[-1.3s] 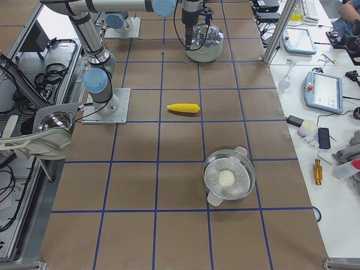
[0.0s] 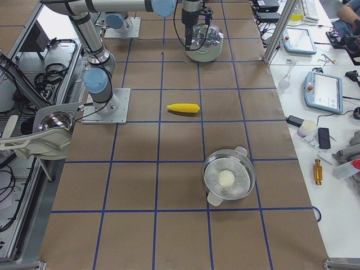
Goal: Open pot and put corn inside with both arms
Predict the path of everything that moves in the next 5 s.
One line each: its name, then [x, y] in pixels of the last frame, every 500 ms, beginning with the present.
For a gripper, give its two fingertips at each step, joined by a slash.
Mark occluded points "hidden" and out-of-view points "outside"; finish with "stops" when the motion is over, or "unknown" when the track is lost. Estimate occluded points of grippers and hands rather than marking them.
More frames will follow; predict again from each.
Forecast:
yellow corn cob: [183, 108] [183, 108] [183, 108] [183, 108] [183, 108] [183, 108] [183, 108] [183, 108] [186, 107] [195, 92] [208, 61]
glass pot lid: [204, 34] [204, 34] [204, 34] [204, 34] [204, 34] [204, 34] [204, 34] [204, 33] [205, 28] [203, 20] [196, 16]
left gripper: [187, 50]/[188, 46] [187, 50]/[188, 46] [187, 51]/[188, 46] [188, 57]/[189, 52] [189, 76]/[190, 71] [188, 95]/[189, 89] [187, 107]/[188, 101] [184, 110]/[185, 105] [185, 112]/[186, 107] [195, 96]/[195, 91] [208, 66]/[207, 61]
right gripper: outside outside outside outside outside outside [208, 31]/[208, 27] [208, 30]/[207, 27] [208, 26]/[208, 23] [209, 20]/[209, 17] outside

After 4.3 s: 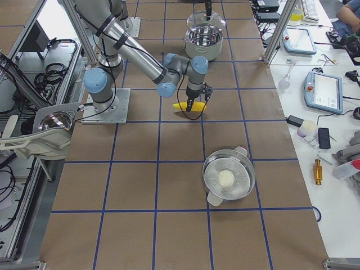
yellow corn cob: [190, 106] [202, 76] [211, 49] [209, 33] [207, 33] [206, 38] [205, 40] stops
glass pot lid: [206, 22] [199, 18] [193, 15] stops
left gripper: [188, 111]/[190, 106] [202, 80]/[202, 75] [212, 53]/[210, 48] [210, 36]/[209, 32] [209, 34]/[207, 31] [209, 35]/[206, 31] [213, 32]/[210, 27] [211, 39]/[208, 34] [208, 46]/[207, 40] [204, 52]/[205, 46] [198, 52]/[198, 47]

